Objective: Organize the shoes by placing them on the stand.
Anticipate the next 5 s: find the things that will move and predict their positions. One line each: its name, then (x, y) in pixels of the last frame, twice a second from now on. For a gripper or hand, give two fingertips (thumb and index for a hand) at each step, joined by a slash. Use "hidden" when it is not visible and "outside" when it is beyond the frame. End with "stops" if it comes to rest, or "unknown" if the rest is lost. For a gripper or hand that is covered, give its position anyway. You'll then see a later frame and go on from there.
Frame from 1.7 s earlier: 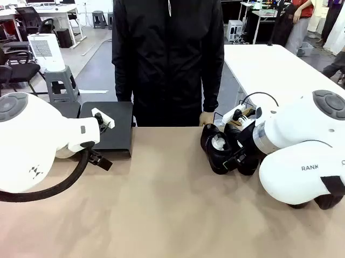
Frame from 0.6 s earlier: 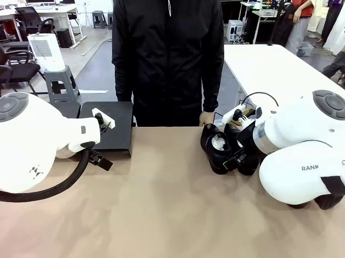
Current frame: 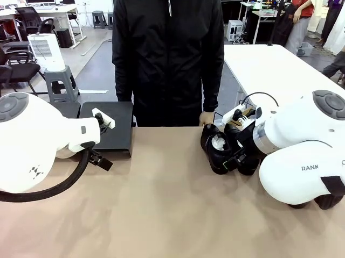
black leather shoe: (287, 176) (287, 176) (287, 176) (287, 176) (287, 176) (287, 176) (289, 158) (247, 107) (199, 75) (187, 75) (183, 72)
hand on the right: (201, 126)/(205, 129) (201, 126)/(206, 129) (201, 125)/(206, 129) (214, 121)/(221, 122) (246, 130)/(263, 130) (267, 159)/(298, 159) (270, 151)/(299, 142) (229, 108)/(247, 104) (188, 73)/(198, 83) (190, 60)/(194, 80) (193, 58)/(188, 83)
robot's left gripper: (109, 167)/(90, 154) (107, 162)/(87, 149) (86, 141)/(64, 131) (52, 129)/(31, 122) (43, 126)/(23, 121) (28, 121)/(10, 119) stops
robot's right gripper: (244, 151)/(226, 165) (244, 147)/(226, 162) (285, 128)/(271, 139) (324, 130)/(314, 137) (340, 135)/(332, 142) outside outside outside outside outside (315, 117)/(295, 133)

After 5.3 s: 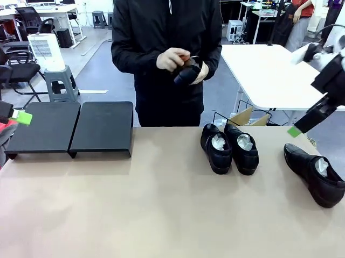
black leather shoe: (217, 149) (217, 149) (217, 149) (217, 149) (217, 149) (217, 149) (217, 149) (217, 149) (217, 149) (215, 148) (205, 142)
black leather shoe: (188, 71) (184, 62) (182, 63) (181, 71) (181, 79) (181, 80) (180, 80) (179, 78) (179, 73) (180, 70) (182, 60)
wooden shoe brush: (183, 59) (176, 55) (174, 55) (177, 60) (179, 65) (180, 66) (171, 75) (166, 77) (168, 69) (167, 65) (172, 50)
hand on the left: (190, 54)/(183, 64) (181, 48)/(175, 60) (178, 48)/(174, 59) (180, 52)/(179, 62) (181, 56)/(184, 65) (182, 57)/(188, 64) (175, 64)/(179, 74) (168, 66)/(172, 75) (169, 59)/(172, 67) (169, 57)/(173, 66) (176, 43)/(173, 55)
hand on the right: (197, 58)/(191, 84) (195, 59)/(186, 77) (193, 60)/(186, 75) (192, 61)/(189, 77) (190, 62)/(192, 79) (189, 60)/(194, 79) (185, 64)/(191, 79) (186, 63)/(191, 78) (185, 61)/(190, 75) (187, 58)/(187, 73) (195, 52)/(186, 73)
robot's right gripper: (309, 118)/(289, 133) (299, 125)/(272, 137) (257, 141)/(229, 147) (247, 140)/(227, 140) (244, 141)/(230, 141) (236, 149)/(223, 148) (231, 143)/(219, 142) (230, 150)/(218, 149) (229, 151)/(219, 150) (227, 152)/(226, 152) (218, 145)/(217, 145)

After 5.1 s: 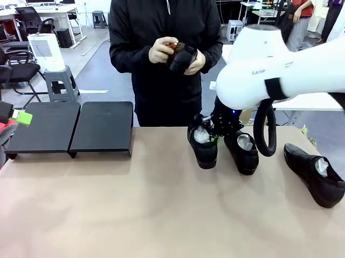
black leather shoe: (203, 141) (204, 147) (180, 161) (164, 190) (158, 201) stops
black leather shoe: (183, 58) (189, 58) (190, 60) (196, 61) (202, 60) (208, 59) (215, 59) (217, 61) (216, 64) (213, 68) (211, 70)
wooden shoe brush: (174, 47) (180, 47) (182, 47) (184, 46) (184, 48) (184, 47) (184, 50) (183, 57) (186, 61) (190, 62) (193, 63)
hand on the left: (177, 41)/(174, 53) (184, 39)/(178, 51) (187, 40)/(181, 52) (192, 39)/(185, 49) (190, 41)/(184, 51) (189, 40)/(184, 51) (189, 43)/(183, 54) (191, 50)/(185, 59) (197, 52)/(189, 61) (202, 54)/(195, 61) (205, 54)/(198, 63)
hand on the right: (196, 51)/(185, 73) (202, 40)/(192, 72) (203, 51)/(193, 74) (208, 51)/(183, 64) (212, 49)/(183, 61) (210, 46)/(186, 62) (211, 46)/(193, 67) (214, 48)/(203, 76) (213, 52)/(209, 82) (206, 56)/(210, 85) (208, 57)/(208, 87)
robot's left gripper: (29, 121)/(9, 119) (28, 121)/(9, 119) (29, 121)/(9, 119) (28, 121)/(9, 119) (28, 121)/(9, 119) (28, 121)/(9, 119) (28, 121)/(9, 119) (28, 121)/(9, 119) (30, 121)/(10, 120) (94, 142)/(66, 141) (113, 155)/(82, 154)
robot's right gripper: (215, 143)/(214, 143) (214, 148)/(213, 147) (194, 163)/(193, 163) (178, 194)/(177, 194) (168, 202)/(162, 202) (179, 201)/(158, 199) (191, 199)/(160, 197) (189, 198)/(159, 196) (239, 193)/(207, 191) (299, 173)/(267, 160) (291, 174)/(259, 164)

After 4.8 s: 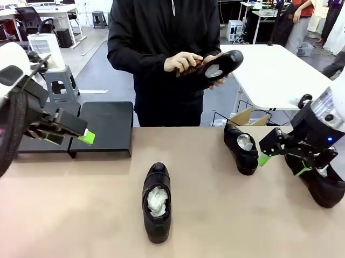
black leather shoe: (157, 203) (157, 203) (157, 203) (157, 203) (157, 203) (157, 203) (157, 203) (148, 197) (101, 171) (53, 145) (21, 119)
black leather shoe: (212, 70) (209, 69) (217, 65) (220, 60) (218, 59) (218, 55) (218, 51) (223, 50) (221, 55) (218, 59) (218, 62)
wooden shoe brush: (190, 66) (197, 59) (193, 60) (195, 55) (198, 50) (195, 53) (196, 54) (196, 54) (202, 52) (207, 49) (202, 52)
hand on the left: (202, 58)/(195, 65) (208, 48)/(201, 59) (203, 52)/(196, 62) (200, 48)/(195, 59) (202, 42)/(198, 54) (198, 46)/(196, 57) (198, 46)/(202, 57) (198, 46)/(201, 56) (207, 42)/(208, 51) (217, 37)/(214, 46) (212, 40)/(209, 49)
hand on the right: (206, 58)/(211, 87) (210, 55)/(203, 86) (216, 52)/(209, 84) (216, 49)/(204, 76) (214, 49)/(203, 63) (215, 49)/(206, 61) (212, 48)/(207, 61) (221, 44)/(217, 58) (221, 46)/(215, 66) (221, 49)/(213, 74) (220, 52)/(211, 78)
robot's left gripper: (92, 140)/(64, 140) (169, 198)/(133, 198) (182, 205)/(146, 208) (197, 207)/(163, 206) (195, 204)/(164, 203) (191, 209)/(163, 209) (182, 212)/(169, 213) (172, 212)/(170, 212) (161, 210)/(160, 210) (56, 155)/(54, 154) (39, 148)/(37, 148)

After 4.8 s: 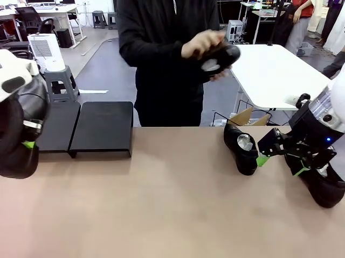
black leather shoe: (25, 129) (16, 105) (8, 81) (15, 92) (24, 102) (29, 106) (30, 107) (31, 108) (28, 114) (27, 116) (25, 119)
black leather shoe: (217, 62) (219, 63) (221, 65) (213, 74) (213, 82) (252, 115) (285, 161) (287, 176) stops
wooden shoe brush: (211, 48) (189, 59) (167, 70) (156, 80) (150, 88) (158, 89) (164, 90) (166, 92) (167, 92) (163, 90) (154, 85)
hand on the left: (223, 35)/(218, 43) (196, 49)/(195, 58) (168, 62)/(171, 72) (157, 73)/(159, 83) (151, 81)/(151, 93) (159, 82)/(159, 95) (165, 84)/(163, 96) (167, 85)/(165, 98) (168, 86)/(166, 98) (164, 83)/(163, 96) (154, 78)/(156, 89)
hand on the right: (221, 51)/(212, 79) (217, 53)/(209, 77) (213, 55)/(205, 76) (208, 60)/(201, 79) (210, 64)/(207, 80) (245, 99)/(257, 103) (277, 143)/(298, 138) (280, 158)/(296, 150) (279, 151)/(292, 145) (256, 123)/(264, 124) (204, 119)/(208, 121)
robot's left gripper: (29, 143)/(28, 143) (41, 149)/(39, 149) (5, 105)/(4, 105) (27, 111)/(26, 111) (24, 116)/(23, 116) (30, 121)/(29, 121) (33, 120)/(32, 120) (36, 120)/(35, 120) (30, 125)/(29, 125) (32, 126)/(30, 126) (36, 125)/(23, 123)
robot's right gripper: (292, 173)/(259, 163) (292, 173)/(259, 163) (292, 173)/(259, 163) (292, 173)/(259, 163) (292, 173)/(259, 163) (294, 175)/(262, 165) (320, 176)/(283, 175) (321, 180)/(285, 179) stops

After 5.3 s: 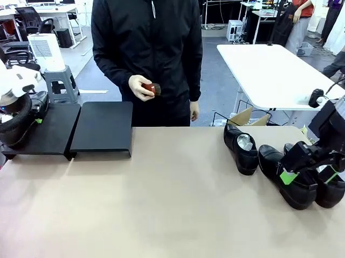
black leather shoe: (316, 176) (316, 176) (316, 176) (312, 140) (308, 103) (233, 74) (188, 78) (183, 76) (170, 69) (176, 72) (178, 72)
wooden shoe brush: (151, 89) (157, 85) (164, 85) (167, 86) (170, 88) (165, 80) (141, 78) (144, 77) (163, 59) (171, 59) (171, 60)
hand on the left: (151, 83)/(154, 95) (157, 78)/(160, 90) (165, 78)/(165, 90) (168, 79)/(168, 91) (170, 80)/(171, 93) (164, 73)/(167, 85) (140, 70)/(141, 82) (144, 69)/(145, 80) (167, 51)/(161, 60) (175, 53)/(167, 63) (178, 54)/(169, 64)
hand on the right: (191, 118)/(194, 120) (213, 116)/(217, 116) (292, 139)/(313, 140) (290, 116)/(309, 115) (289, 94)/(305, 91) (224, 64)/(221, 89) (185, 66)/(182, 92) (181, 64)/(179, 89) (183, 60)/(170, 82) (188, 64)/(177, 86) (190, 66)/(181, 87)
robot's left gripper: (39, 121)/(18, 117) (39, 114)/(15, 111) (39, 117)/(16, 113) (39, 116)/(16, 112) (64, 137)/(40, 135) (73, 149)/(48, 148) (93, 158)/(68, 160) (110, 169)/(84, 174) stops
robot's right gripper: (322, 179)/(285, 179) (322, 179)/(285, 179) (322, 179)/(285, 179) (322, 179)/(285, 179) (322, 179)/(285, 179) (322, 179)/(285, 179) (322, 179)/(285, 179) (322, 179)/(285, 179) (294, 167)/(262, 170) (271, 156)/(242, 160) (271, 155)/(242, 159)

